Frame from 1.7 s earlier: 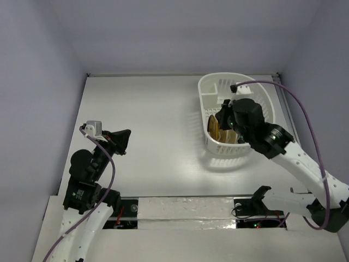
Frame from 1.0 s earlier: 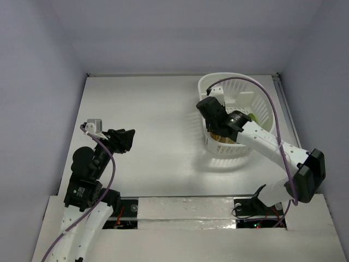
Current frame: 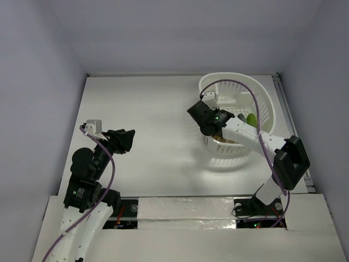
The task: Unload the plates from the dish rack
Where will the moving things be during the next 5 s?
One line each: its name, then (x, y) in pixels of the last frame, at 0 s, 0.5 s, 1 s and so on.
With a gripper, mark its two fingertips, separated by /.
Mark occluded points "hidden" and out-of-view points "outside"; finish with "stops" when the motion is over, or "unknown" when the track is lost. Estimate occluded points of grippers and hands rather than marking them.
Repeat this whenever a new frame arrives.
yellow patterned plate: (214, 128) (214, 125) (208, 118) (175, 127) (148, 135) (148, 137) stops
beige plate with small motifs: (223, 129) (223, 129) (223, 129) (223, 129) (223, 129) (223, 129) (223, 129) (223, 129) (223, 129) (224, 127) (227, 120)
right gripper: (210, 127)/(215, 127) (212, 121)/(214, 121) (207, 114)/(210, 114) (179, 122)/(181, 124) (156, 131)/(158, 133) (157, 134)/(159, 136) (168, 134)/(171, 137) (211, 125)/(218, 127) (220, 125)/(226, 126) (222, 122)/(225, 122) (226, 115)/(228, 115)

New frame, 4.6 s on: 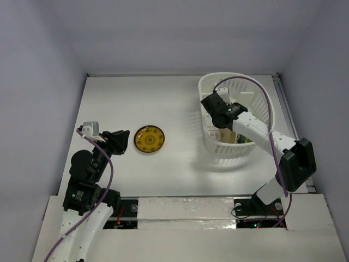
beige plate with small motifs: (224, 127) (228, 118) (195, 107) (148, 131) (149, 136) (149, 138) stops
beige plate with black patch: (232, 129) (232, 129) (232, 129) (232, 129) (232, 129) (232, 129) (232, 129) (232, 129) (233, 129) (233, 128) (233, 122)
right gripper: (222, 121)/(225, 121) (226, 113)/(229, 113) (206, 108)/(207, 111) (158, 126)/(160, 129) (157, 131)/(159, 133) (159, 134)/(166, 137) (181, 133)/(188, 134) (220, 127)/(227, 128) (229, 125)/(234, 125) (231, 122)/(233, 122) (231, 116)/(233, 116)

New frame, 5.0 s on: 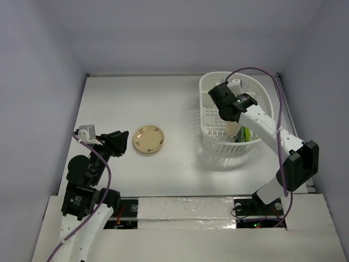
beige plate with black patch: (233, 122) (216, 98) (154, 122) (148, 134) (146, 139) stops
right gripper: (231, 116)/(233, 116) (224, 104)/(226, 106) (168, 119)/(170, 122) (160, 129)/(163, 132) (158, 134)/(160, 136) (168, 132)/(172, 135) (212, 122)/(217, 124) (236, 131)/(242, 131) (236, 129)/(242, 129) (237, 126)/(241, 126) (238, 123)/(240, 123)

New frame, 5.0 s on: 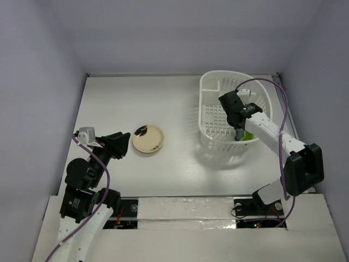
blue patterned plate: (240, 126) (242, 118) (217, 112) (157, 121) (147, 131) (148, 138) stops
right gripper: (238, 123)/(240, 123) (240, 116)/(243, 116) (221, 112)/(224, 113) (166, 117)/(169, 120) (156, 128)/(158, 130) (154, 138)/(160, 140) (175, 135)/(182, 136) (241, 123)/(248, 122) (244, 123)/(249, 123) (243, 122)/(246, 122) (246, 119)/(249, 118)

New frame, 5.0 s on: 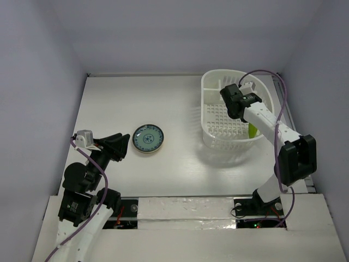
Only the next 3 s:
lime green plate: (252, 123) (239, 107) (179, 102) (143, 128) (145, 134) (149, 137) (148, 138)
left gripper: (121, 134)/(130, 135) (121, 134)/(129, 134) (119, 133)/(128, 133) (118, 132)/(128, 132) (118, 132)/(128, 132) (118, 132)/(128, 132) (113, 132)/(129, 131)
right gripper: (246, 119)/(249, 118) (239, 107)/(242, 107) (193, 104)/(195, 107) (155, 125)/(157, 128) (156, 132)/(159, 135) (155, 138)/(165, 139) (165, 125)/(171, 131)

